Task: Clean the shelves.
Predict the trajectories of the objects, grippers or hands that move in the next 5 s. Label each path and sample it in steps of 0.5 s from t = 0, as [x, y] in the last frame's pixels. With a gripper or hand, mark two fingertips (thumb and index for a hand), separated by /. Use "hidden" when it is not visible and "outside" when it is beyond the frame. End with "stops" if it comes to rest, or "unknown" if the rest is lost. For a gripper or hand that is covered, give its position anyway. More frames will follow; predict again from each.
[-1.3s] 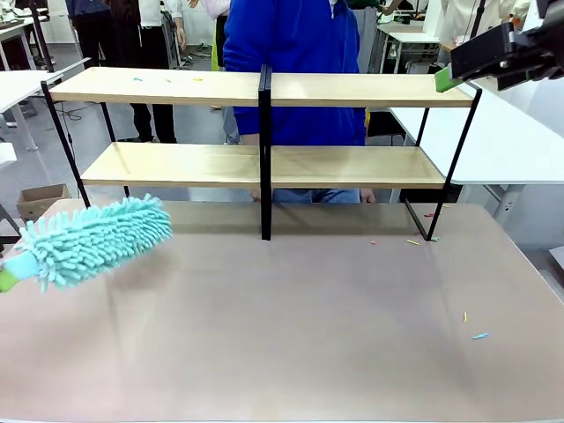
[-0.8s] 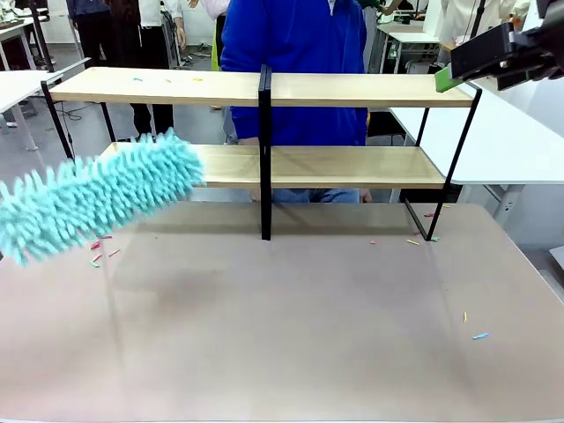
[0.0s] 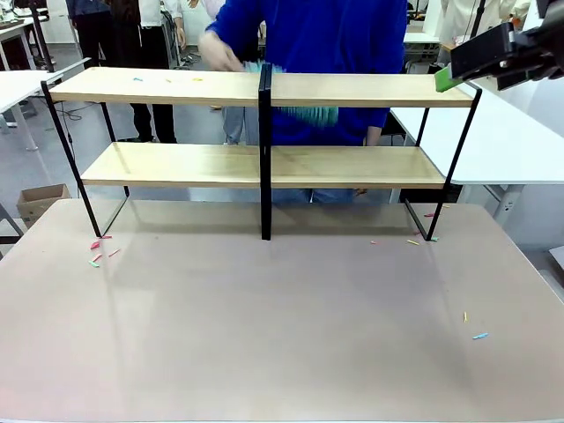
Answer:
turquoise microfiber duster: hidden hidden hidden hidden [4, 5] hidden hidden [78, 153] [100, 179] [128, 210] [137, 249]
turquoise microfiber duster: [284, 92] [209, 23] [152, 42] [96, 63] [98, 65] [148, 24] [206, 14] hidden hidden [256, 181] [272, 181]
small blue scrap: [137, 79] [137, 79] [137, 79] hidden [24, 292] stops
small yellow scrap: [168, 81] [168, 81] [168, 81] hidden [129, 257] [129, 257] [129, 257] [129, 257] [129, 257] [129, 257] hidden
thin yellow scrap: [197, 79] [192, 79] [154, 84] [105, 138] [141, 233] [142, 233] [142, 233] [142, 233] hidden hidden [142, 233]
hand on the left: [240, 66]/[234, 73] [186, 16]/[181, 27] [136, 8]/[123, 25] [83, 15]/[65, 30] [81, 20]/[65, 28] [119, 11]/[108, 23] [189, 59]/[186, 78] [241, 171]/[237, 180] [252, 191]/[248, 198] [253, 189]/[249, 195] [270, 181]/[266, 188]
hand on the right: [361, 187]/[355, 194] [358, 188]/[351, 195] [360, 188]/[354, 196] [360, 188]/[353, 195] [358, 188]/[352, 194] [358, 188]/[352, 195] [357, 190]/[354, 197] [351, 193]/[354, 201] [353, 192]/[354, 200] [357, 190]/[354, 197] [369, 186]/[363, 194]
robot's left gripper: outside outside outside outside outside outside outside outside [39, 235]/[42, 231] [50, 255]/[52, 250] [62, 250]/[67, 231]
robot's right gripper: [494, 85]/[439, 83] [494, 86]/[439, 83] [494, 86]/[439, 83] [495, 87]/[441, 83] [506, 92]/[453, 85] [503, 91]/[450, 84] [504, 92]/[450, 85] [547, 167]/[530, 125] [529, 234]/[531, 178] [506, 242]/[508, 190] [515, 239]/[518, 185]

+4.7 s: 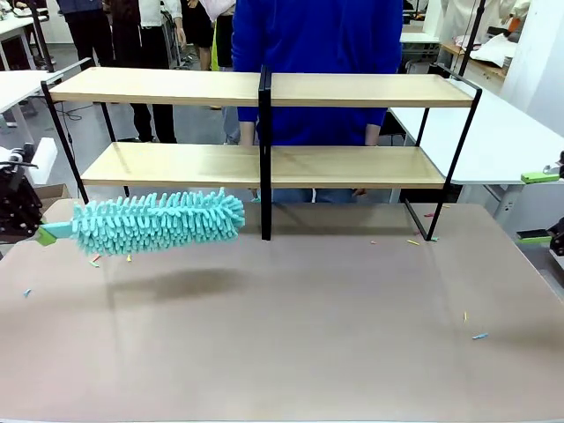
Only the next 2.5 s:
turquoise microfiber duster: [139, 223] [136, 267] [131, 282] stops
turquoise microfiber duster: [256, 181] [282, 181] stops
hand on the left: [253, 189]/[249, 194] [281, 175]/[278, 183] stops
hand on the right: [359, 189]/[353, 196] [375, 185]/[369, 192] stops
robot's left gripper: [53, 246]/[55, 241] [56, 261]/[66, 227] [12, 274]/[31, 246] [6, 212]/[19, 220] outside/[5, 157] outside/[20, 161]
robot's right gripper: [517, 236]/[520, 182] [514, 240]/[516, 186] [515, 240]/[517, 186] [520, 199]/[529, 137] [513, 189]/[525, 125] [514, 190]/[525, 125]

